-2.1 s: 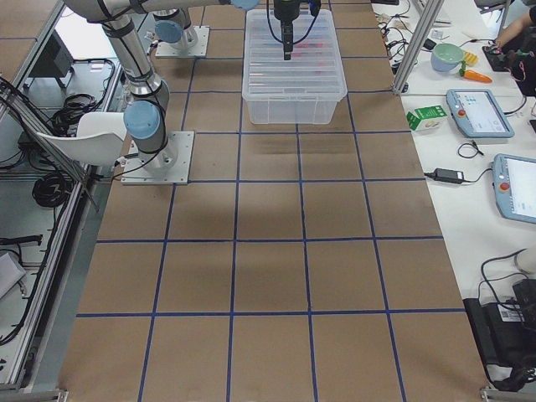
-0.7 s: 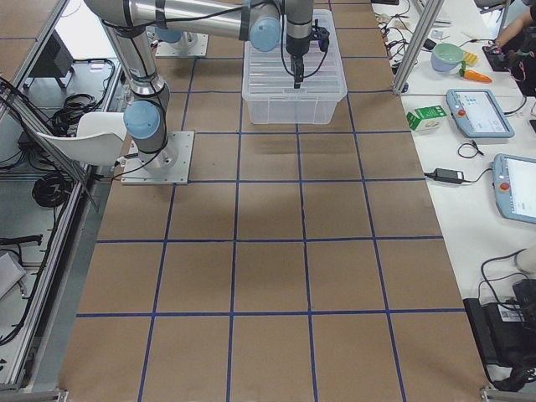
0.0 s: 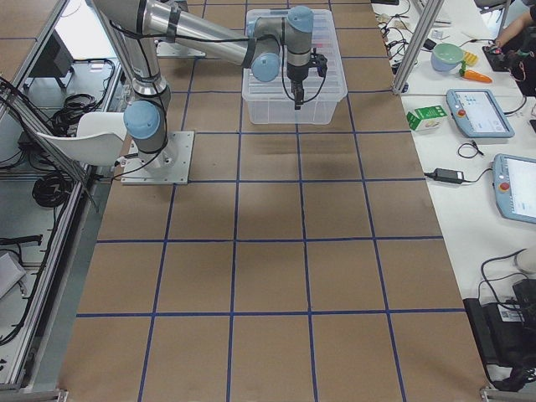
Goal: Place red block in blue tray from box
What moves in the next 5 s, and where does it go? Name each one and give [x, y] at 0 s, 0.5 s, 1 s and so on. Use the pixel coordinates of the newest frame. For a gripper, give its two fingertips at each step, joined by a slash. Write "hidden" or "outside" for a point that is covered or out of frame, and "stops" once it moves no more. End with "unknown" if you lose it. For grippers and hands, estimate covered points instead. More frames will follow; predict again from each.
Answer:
clear ribbed plastic lid: [292, 50] [293, 55] [294, 59] [294, 66] [294, 75] [293, 83] [293, 88] stops
robot's left gripper: outside outside outside outside outside outside outside/[286, 9] [286, 10]/[286, 18] [287, 21]/[287, 29] [288, 30]/[288, 38] [289, 41]/[289, 48]
robot's right gripper: [295, 92]/[298, 108] [297, 98]/[300, 115] [299, 107]/[302, 124] [300, 116]/[305, 133] [300, 128]/[306, 147] [299, 138]/[306, 156] [297, 144]/[305, 163] [297, 144]/[305, 164] [301, 136]/[309, 156] [292, 106]/[299, 126] [280, 86]/[284, 106]

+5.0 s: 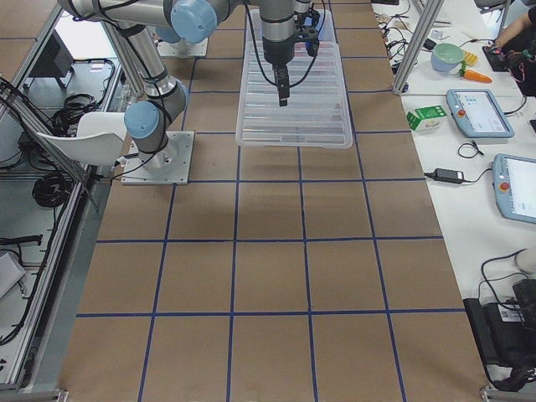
robot's left gripper: [289, 41]/[289, 49] [289, 47]/[288, 55] [289, 51]/[289, 57] [294, 46]/[294, 50] [296, 18]/[296, 22] outside outside [292, 5]/[292, 8] [290, 16]/[290, 19] [291, 21]/[290, 24] [291, 22]/[291, 27]
robot's right gripper: [280, 85]/[284, 105] [292, 62]/[294, 81] [297, 55]/[298, 73] [301, 54]/[303, 72] [301, 54]/[303, 72] [301, 54]/[303, 72] [302, 55]/[304, 72] [307, 68]/[312, 86] [304, 89]/[312, 108] [298, 106]/[306, 127] [294, 140]/[301, 162]

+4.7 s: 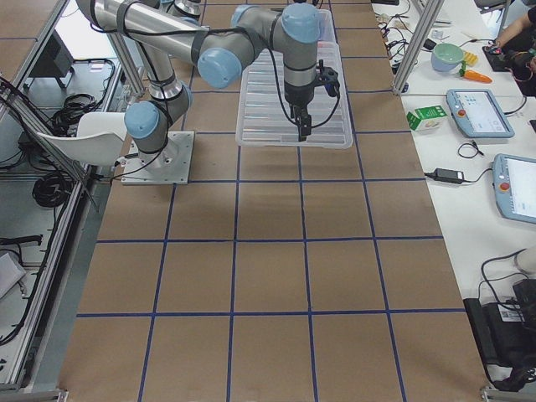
clear ribbed plastic lid: [293, 90] [293, 90] [293, 90] [293, 88] [293, 81] [294, 71] [293, 62] [293, 55] [293, 53] stops
robot's left gripper: [290, 22]/[290, 25] [292, 18]/[291, 25] outside/[294, 8] outside outside outside outside outside stops
robot's right gripper: [295, 120]/[303, 141] [294, 148]/[299, 171] [288, 152]/[293, 174] [289, 149]/[291, 171] [290, 139]/[291, 161] [294, 128]/[294, 148] [299, 116]/[298, 135] [299, 104]/[298, 122] [298, 99]/[298, 117] [303, 90]/[303, 107] [297, 61]/[297, 79]

